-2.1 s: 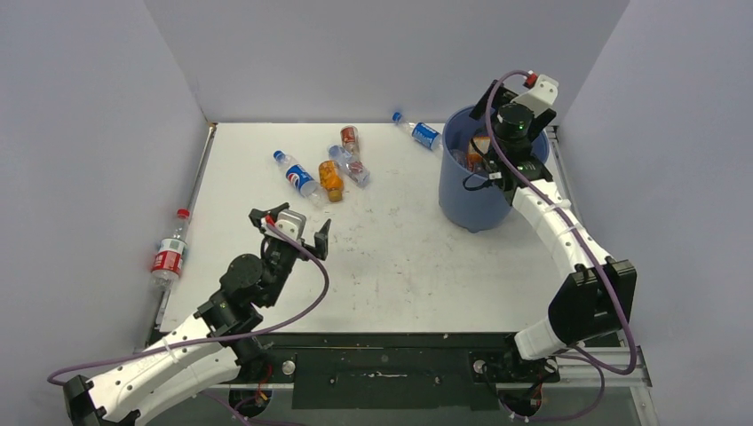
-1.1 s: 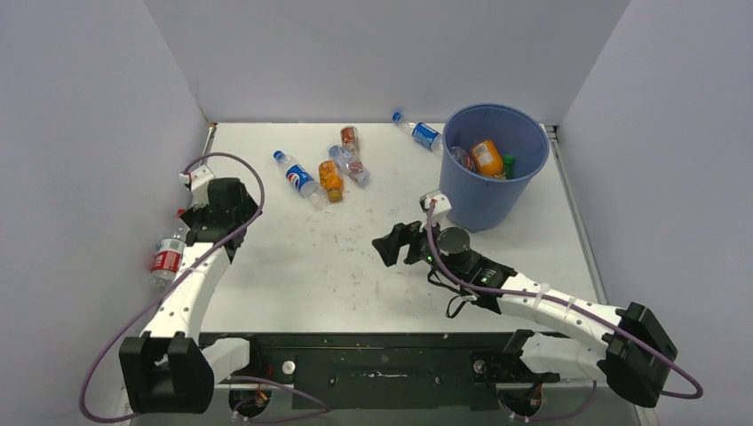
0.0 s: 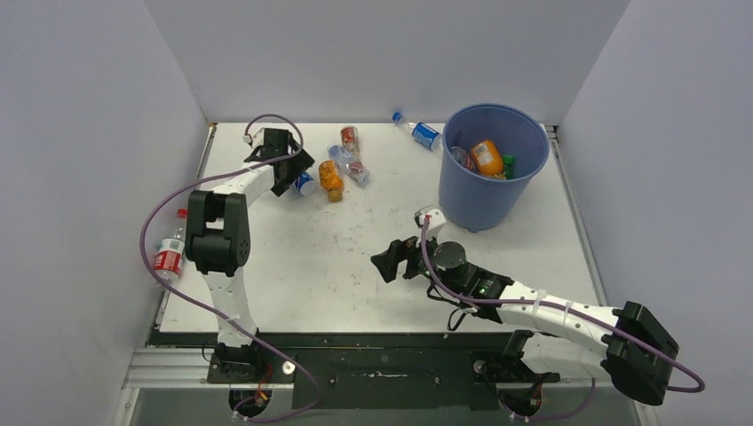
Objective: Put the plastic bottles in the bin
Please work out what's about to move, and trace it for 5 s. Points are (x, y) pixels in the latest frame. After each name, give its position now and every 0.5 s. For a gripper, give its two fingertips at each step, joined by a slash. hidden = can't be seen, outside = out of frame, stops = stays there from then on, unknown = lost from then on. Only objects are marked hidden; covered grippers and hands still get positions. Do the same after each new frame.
large Pepsi bottle with blue cap: (300, 178) (300, 178) (290, 138) (335, 187) (349, 221) (353, 229) (381, 206) (482, 124) (508, 125) (508, 123) (485, 120)
robot's left gripper: (287, 187)/(309, 166) (298, 190)/(306, 181) (284, 150)/(296, 144) (332, 208)/(343, 218) (347, 230)/(356, 244) (348, 231)/(357, 245) (338, 220)/(363, 255) (313, 207)/(347, 234) (318, 213)/(351, 237) stops
robot's right gripper: (372, 257)/(400, 244) (373, 247)/(401, 233) (374, 222)/(404, 205) (379, 210)/(406, 184) (371, 209)/(400, 182) (356, 205)/(373, 191) (365, 194)/(376, 186) (522, 79)/(541, 83) (528, 99)/(542, 104) (522, 105)/(534, 111) (502, 88)/(516, 93)

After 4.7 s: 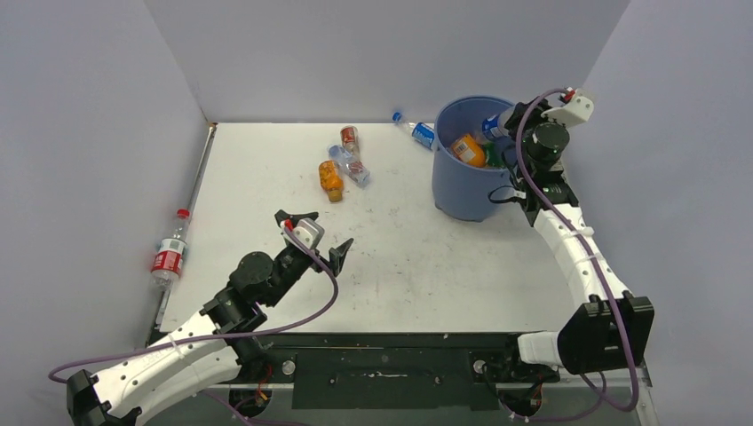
large Pepsi bottle with blue cap: (502, 122) (473, 119) (472, 133) (470, 148) (469, 154) stops
orange juice bottle: (332, 180) (332, 180) (332, 180) (332, 180) (332, 180) (332, 180) (332, 180) (328, 173) (332, 183) (372, 262) (374, 267)
robot's left gripper: (319, 213)/(352, 237) (321, 214)/(354, 239) (323, 216)/(356, 241) (324, 216)/(357, 241) (306, 207)/(343, 219) (308, 192)/(340, 186) (311, 196)/(338, 190) (322, 198)/(334, 195) (318, 173)/(332, 176) (352, 248)/(356, 263) (355, 254)/(354, 264)
robot's right gripper: (521, 105)/(532, 112) (486, 96)/(500, 100) (471, 124)/(484, 127) (462, 132)/(499, 141) (447, 147)/(483, 143) (403, 239)/(430, 227) (404, 241)/(431, 228) (405, 240)/(431, 227) (409, 216)/(438, 199) (400, 221)/(423, 200) (370, 279)/(388, 257)

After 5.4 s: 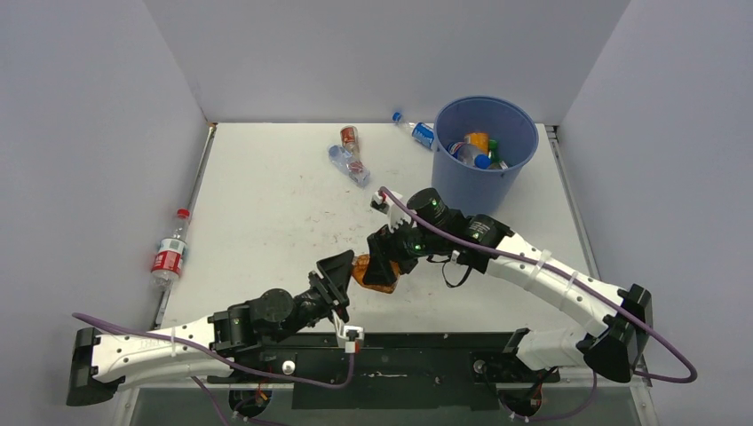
orange juice bottle: (375, 272) (381, 248) (397, 216) (394, 214) (391, 214) (388, 216) (384, 217) (379, 227) (381, 232) (408, 211) (456, 169)
robot's left gripper: (354, 254)/(353, 263) (341, 236)/(358, 269) (379, 244)/(395, 290) (381, 226)/(388, 263) (389, 228)/(395, 261) (378, 217)/(387, 255) (389, 223)/(395, 242) (383, 231)/(388, 250) (381, 236)/(388, 255) (378, 229)/(393, 260) (330, 201)/(362, 232)
robot's right gripper: (365, 280)/(380, 264) (371, 249)/(382, 234) (382, 219)/(389, 205) (390, 217)/(392, 201) (386, 217)/(388, 202) (385, 219)/(387, 204) (379, 222)/(380, 207) (375, 219)/(388, 190) (362, 206)/(387, 176) (368, 212)/(379, 199) (506, 99)/(527, 106)

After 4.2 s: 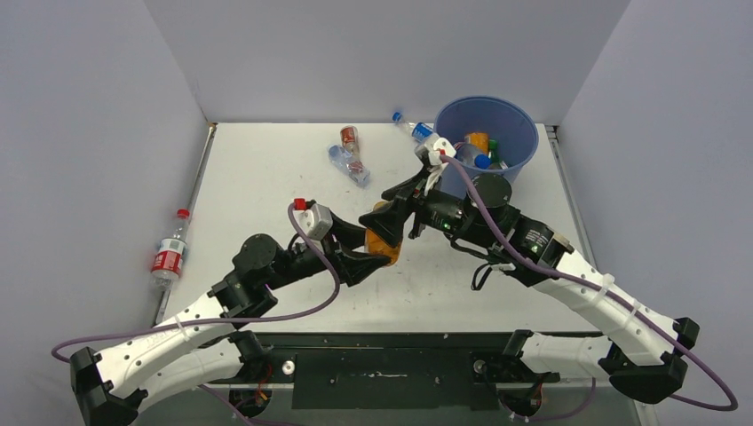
orange juice bottle: (382, 233) (430, 192) (478, 150) (500, 137) (504, 145) (508, 152) stops
robot's left gripper: (382, 236)/(389, 255) (359, 215)/(381, 250) (323, 209)/(357, 235) (321, 210)/(355, 234) (326, 212)/(359, 237) (325, 212)/(359, 234) (316, 182)/(349, 175) (333, 161)/(361, 146) (335, 176)/(361, 161) (338, 187)/(354, 179) (332, 195)/(342, 190)
robot's right gripper: (361, 216)/(381, 193) (405, 167)/(423, 160) (536, 85)/(553, 94) (506, 119)/(521, 125) (487, 124)/(518, 139) (497, 65)/(532, 84) (412, 177)/(443, 171) (394, 217)/(422, 204) (391, 218)/(420, 204) (392, 218)/(421, 203) (397, 217)/(426, 202)

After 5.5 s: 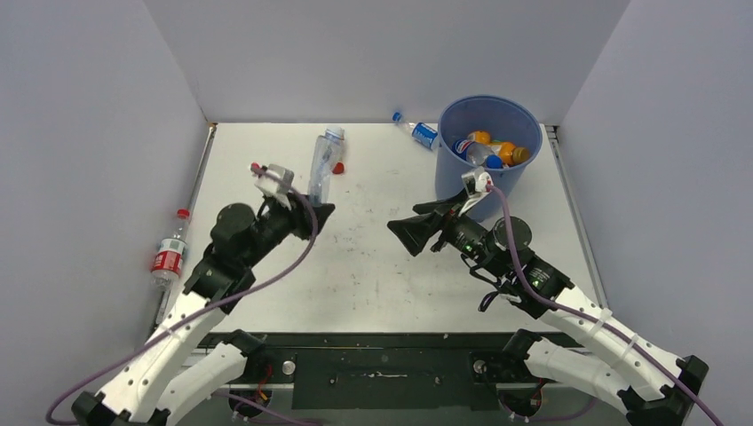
large Pepsi bottle with blue cap: (476, 153) (476, 153) (476, 153) (476, 153) (476, 153) (476, 153) (476, 153) (480, 152) (482, 151) hidden (491, 148)
crushed clear bottle with white cap: (325, 168) (350, 227) (354, 232) (361, 225) (375, 212) (476, 140) (498, 109) (481, 121) (471, 129) hidden (468, 158)
robot's left gripper: (322, 199)/(334, 204) (346, 243)/(352, 256) (348, 244)/(355, 258) (348, 243)/(355, 257) (336, 226)/(359, 259) (318, 214)/(348, 241) stops
robot's right gripper: (389, 222)/(413, 206) (397, 212)/(416, 187) (354, 223)/(372, 200) (365, 209)/(372, 202) (381, 195)/(391, 188) (507, 111)/(524, 114) (511, 76)/(525, 81) (477, 95)/(489, 98) (467, 117)/(479, 119) (458, 132)/(485, 138) (462, 106)/(498, 115)

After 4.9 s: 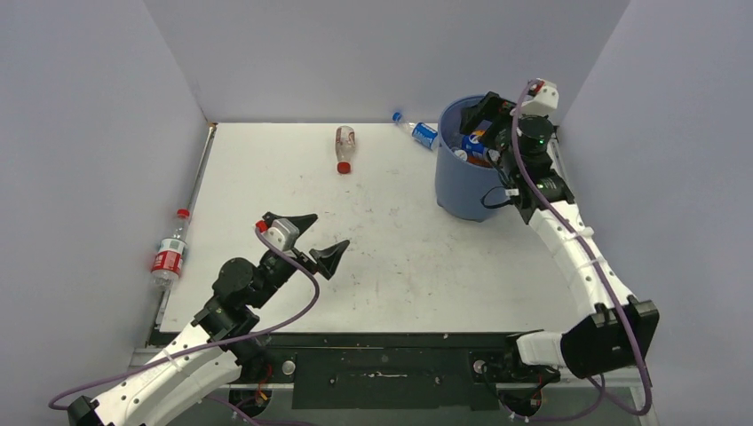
robot's left gripper: (318, 215)/(349, 239) (270, 209)/(309, 209) (220, 227)/(257, 215) (244, 237)/(279, 230) (250, 222)/(284, 220) (242, 221)/(275, 215) (241, 221)/(274, 215) (242, 221)/(275, 215) (194, 180)/(237, 176) (167, 263)/(205, 268) (158, 258)/(196, 264)
robot's right gripper: (463, 110)/(497, 121) (422, 185)/(450, 175) (362, 252)/(386, 238) (369, 240)/(395, 226) (394, 231)/(427, 218) (391, 230)/(423, 218) (388, 236)/(419, 225) (390, 233)/(423, 226) (365, 222)/(398, 216) stops

